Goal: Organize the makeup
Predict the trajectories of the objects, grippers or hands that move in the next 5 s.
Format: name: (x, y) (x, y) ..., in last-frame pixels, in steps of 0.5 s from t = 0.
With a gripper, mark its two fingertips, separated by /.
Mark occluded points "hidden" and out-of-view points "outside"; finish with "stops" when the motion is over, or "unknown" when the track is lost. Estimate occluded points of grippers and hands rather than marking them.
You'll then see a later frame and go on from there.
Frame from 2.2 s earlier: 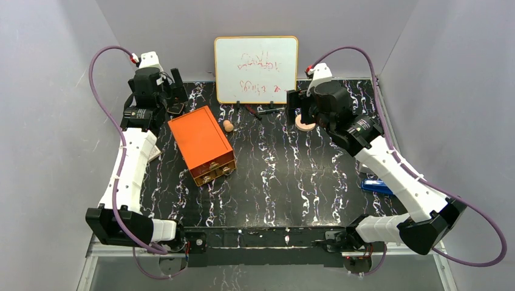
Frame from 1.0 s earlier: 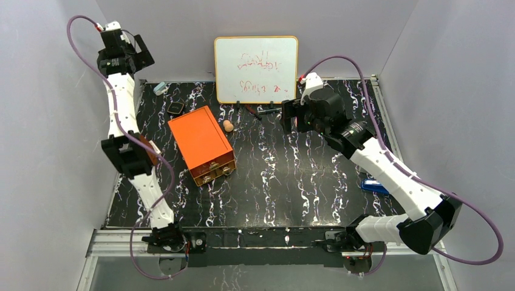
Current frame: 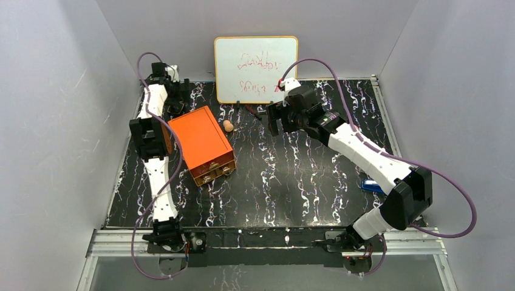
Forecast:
black square compact: (175, 109) (175, 109) (175, 109) (175, 109) (175, 108) (168, 98) (165, 78) (194, 83) (244, 124) (276, 153) (285, 165)
robot's left gripper: (172, 105)/(191, 102) (169, 107)/(188, 105) (167, 107)/(182, 105) (170, 107)/(181, 105) (172, 109)/(182, 106) (163, 93)/(175, 89) (155, 67)/(169, 64) (200, 62)/(215, 62) (260, 109)/(273, 115) (282, 140)/(295, 147) (286, 158)/(297, 165)
robot's right gripper: (269, 127)/(290, 119) (269, 127)/(290, 119) (269, 128)/(290, 120) (269, 128)/(290, 121) (270, 128)/(291, 121) (273, 130)/(294, 123) (275, 135)/(296, 128) (276, 138)/(297, 131) (309, 120)/(336, 120) (330, 119)/(359, 123) (332, 121)/(361, 125)

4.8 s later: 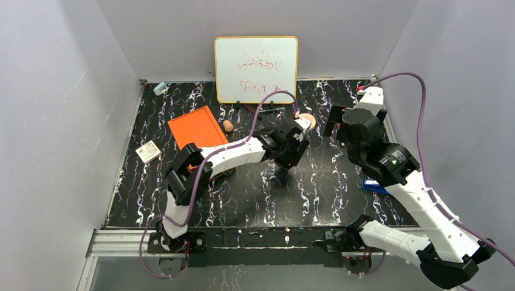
beige makeup sponge: (229, 125) (229, 125) (229, 125) (229, 125) (229, 125) (229, 125) (229, 125) (234, 130) (257, 135) (292, 140) (299, 143)
robot's left gripper: (286, 151)/(298, 158) (287, 158)/(299, 165) (285, 155)/(299, 162) (253, 102)/(273, 106) (187, 100)/(208, 98) (178, 102)/(199, 100) (178, 106)/(199, 105) (177, 102)/(198, 101) (175, 108)/(196, 106) stops
robot's right gripper: (331, 119)/(360, 124) (332, 123)/(360, 127) (331, 124)/(359, 128) (310, 130)/(335, 130) (250, 120)/(270, 117) (227, 124)/(242, 122) (224, 127)/(236, 125) (225, 129)/(229, 128) (247, 130)/(249, 129) (287, 134)/(289, 134) (296, 147)/(298, 147)

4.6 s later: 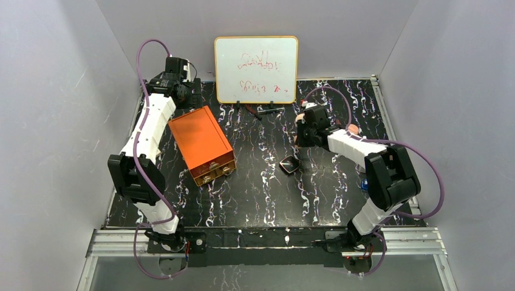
robot's left gripper: (175, 107)/(196, 106) (174, 110)/(195, 109) (178, 121)/(199, 119) (174, 118)/(195, 116) (171, 109)/(192, 106) (170, 94)/(191, 91) (165, 103)/(185, 100) (141, 107)/(164, 100) (128, 146)/(145, 134) (136, 161)/(152, 147) (137, 159)/(152, 143)
robot's right gripper: (296, 142)/(298, 142) (296, 148)/(298, 148) (291, 148)/(300, 147) (295, 128)/(309, 127) (277, 108)/(292, 106) (249, 122)/(262, 119) (253, 135)/(266, 131) (249, 114)/(263, 110) (220, 129)/(231, 119) stops

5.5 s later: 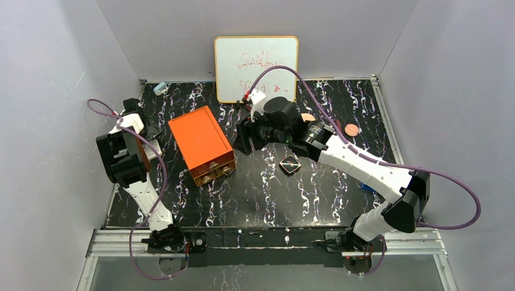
white square palette: (150, 150) (154, 153) (159, 156) (159, 157) (159, 158) (158, 162) (158, 159) (160, 154) (164, 152) (168, 149) (168, 149)
robot's left gripper: (140, 152)/(156, 138) (149, 145)/(151, 143) (139, 128)/(140, 127) (131, 108)/(145, 101) (144, 155)/(165, 146) (148, 163)/(169, 156) (151, 158)/(170, 152) (151, 153)/(171, 149) (155, 150)/(176, 148) (157, 143)/(178, 142) (161, 139)/(181, 141)
robot's right gripper: (232, 145)/(245, 135) (234, 149)/(247, 139) (235, 150)/(248, 140) (235, 150)/(248, 140) (240, 157)/(253, 147) (242, 155)/(255, 144) (246, 152)/(259, 142) stops

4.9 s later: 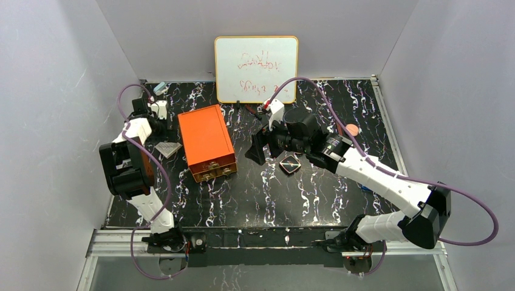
white square palette: (168, 149) (167, 149) (166, 149) (166, 151) (161, 144) (155, 134) (155, 113) (207, 96) (253, 113) (265, 128) (268, 140)
robot's left gripper: (157, 140)/(178, 140) (164, 137)/(183, 142) (165, 136)/(183, 144) (166, 141)/(184, 147) (165, 141)/(177, 145) (156, 135)/(171, 139) (150, 103)/(166, 106) (205, 75)/(221, 83) (258, 99)/(269, 110) (275, 118)/(286, 130) (272, 132)/(282, 143)
robot's right gripper: (245, 153)/(261, 140) (244, 155)/(260, 141) (248, 151)/(264, 138) (254, 146)/(270, 133) (256, 147)/(272, 134) (256, 147)/(272, 135) (255, 148)/(271, 136) (257, 150)/(274, 140) (293, 129)/(317, 125) (298, 130)/(323, 127) (297, 131)/(322, 127)

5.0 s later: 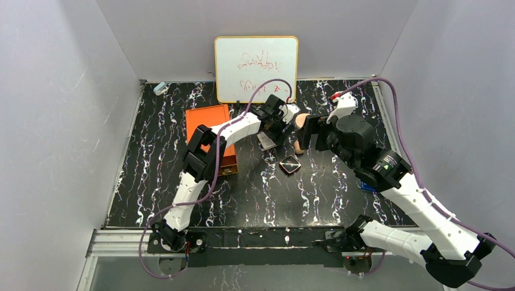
orange drawer box: (212, 141) (212, 141) (212, 141) (212, 141) (212, 141) (210, 141) (208, 141) (204, 142) (200, 142) stops
robot's left gripper: (273, 132)/(283, 142) (272, 125)/(286, 139) (227, 66)/(251, 74) (166, 120)/(188, 113) (175, 128)/(196, 120) (187, 146)/(205, 137) (191, 154)/(205, 146) (192, 164)/(205, 155) (194, 169)/(206, 160) (196, 166)/(207, 155) (199, 156)/(208, 145)
robot's right gripper: (297, 131)/(321, 127) (293, 133)/(317, 129) (278, 139)/(301, 134) (233, 122)/(252, 116) (224, 128)/(240, 122) (220, 134)/(235, 128) (217, 131)/(228, 127) (208, 130)/(218, 125) (205, 130)/(214, 124) (200, 126)/(209, 121) (200, 123)/(209, 119)

